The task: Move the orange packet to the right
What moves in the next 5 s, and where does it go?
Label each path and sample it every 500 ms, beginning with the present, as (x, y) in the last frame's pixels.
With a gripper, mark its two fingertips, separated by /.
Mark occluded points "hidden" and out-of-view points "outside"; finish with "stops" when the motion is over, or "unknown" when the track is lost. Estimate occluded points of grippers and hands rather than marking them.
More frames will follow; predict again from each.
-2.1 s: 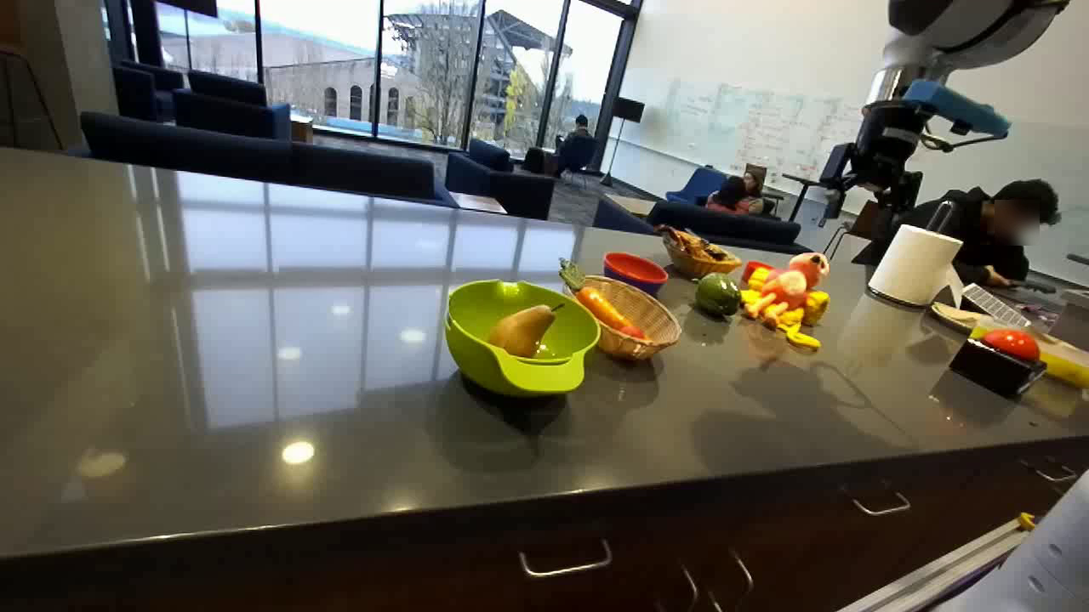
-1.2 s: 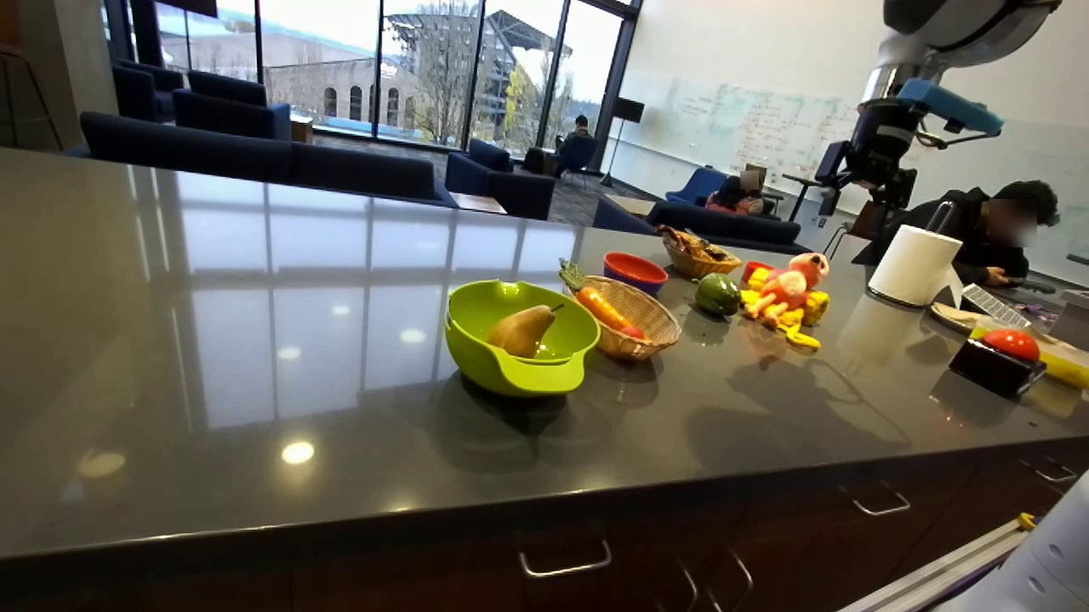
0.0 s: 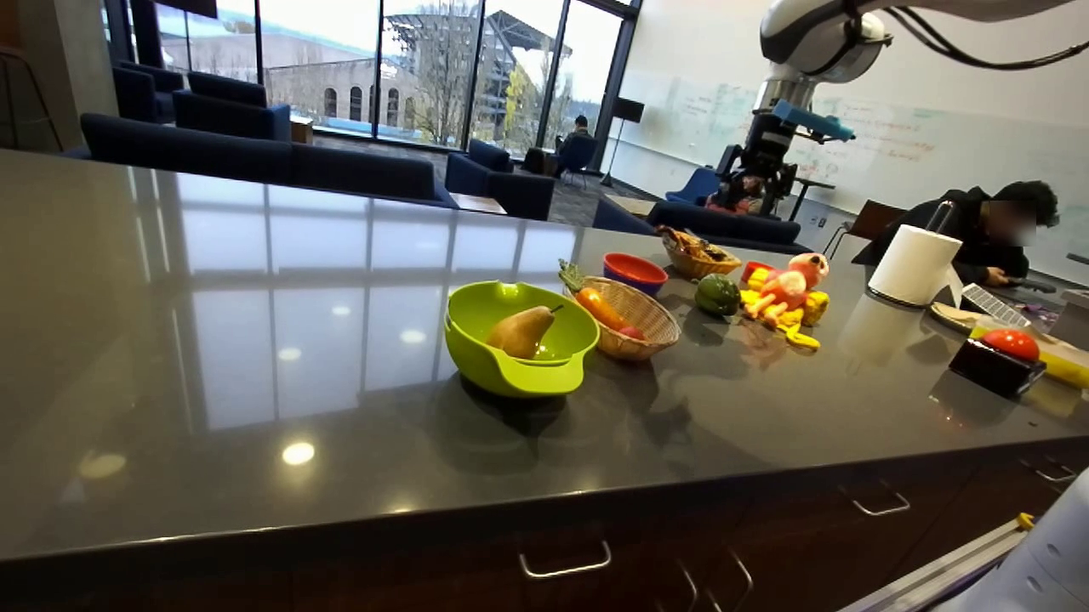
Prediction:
orange snack packet: (691, 245) (691, 245) (691, 245) (691, 245) (691, 246) (691, 246) (690, 245) (688, 242) (681, 225) (699, 210) (719, 194)
gripper: (761, 217)/(725, 207) (724, 220)/(690, 214) (710, 226)/(677, 226) (704, 229)/(672, 232) (702, 238)/(670, 242) (698, 246)/(679, 249) (693, 242)/(691, 242) (693, 231)/(693, 232) (697, 205)/(696, 205) (703, 182)/(703, 182) (734, 159)/(733, 159)

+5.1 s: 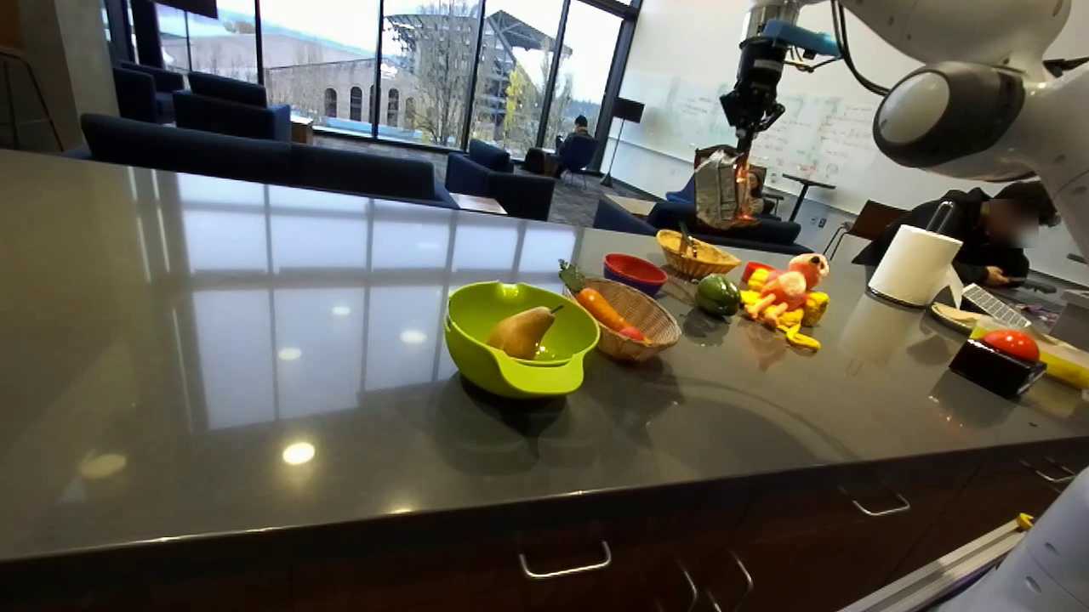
orange snack packet: (725, 190) (756, 187) (778, 190) (790, 200) (790, 210) (793, 232) (795, 248) (812, 248) (830, 247) (840, 254) (834, 271)
gripper: (744, 154)/(744, 154) (778, 141)/(778, 141) (801, 139)/(801, 139) (805, 147)/(805, 147) (805, 156)/(805, 155) (804, 187)/(803, 187) (806, 208)/(806, 208) (828, 204)/(827, 204) (841, 203)/(840, 203) (854, 217)/(853, 217) (843, 237)/(842, 237)

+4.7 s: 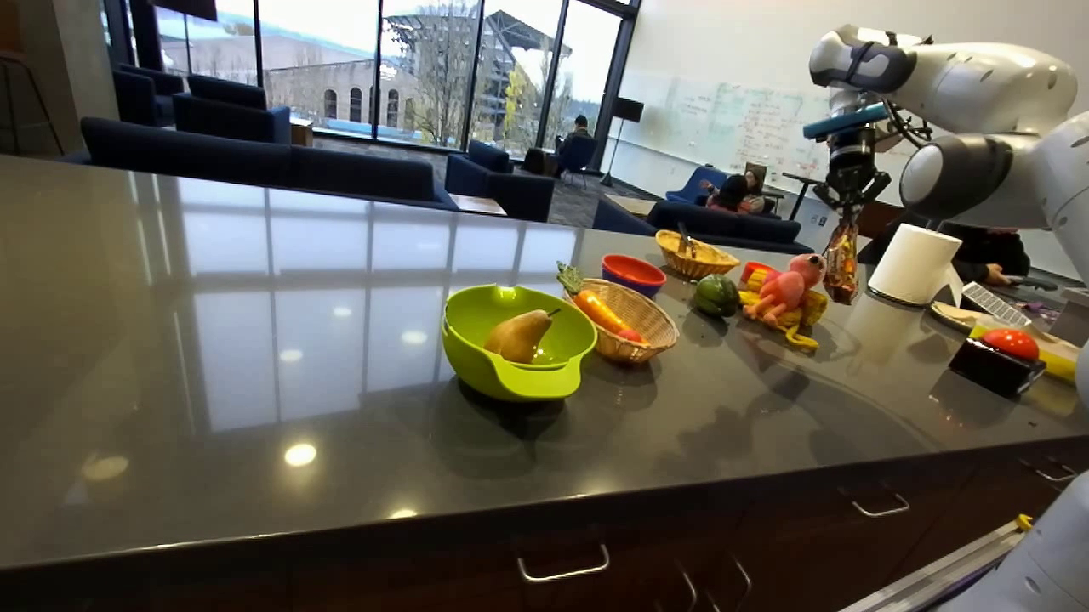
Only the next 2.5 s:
orange snack packet: (841, 262) (828, 279) (823, 286) (818, 293) stops
gripper: (851, 226)/(850, 226) (837, 245)/(836, 245) (833, 257)/(832, 257) (833, 263)/(826, 264) (836, 255)/(806, 257) (818, 222)/(774, 220)

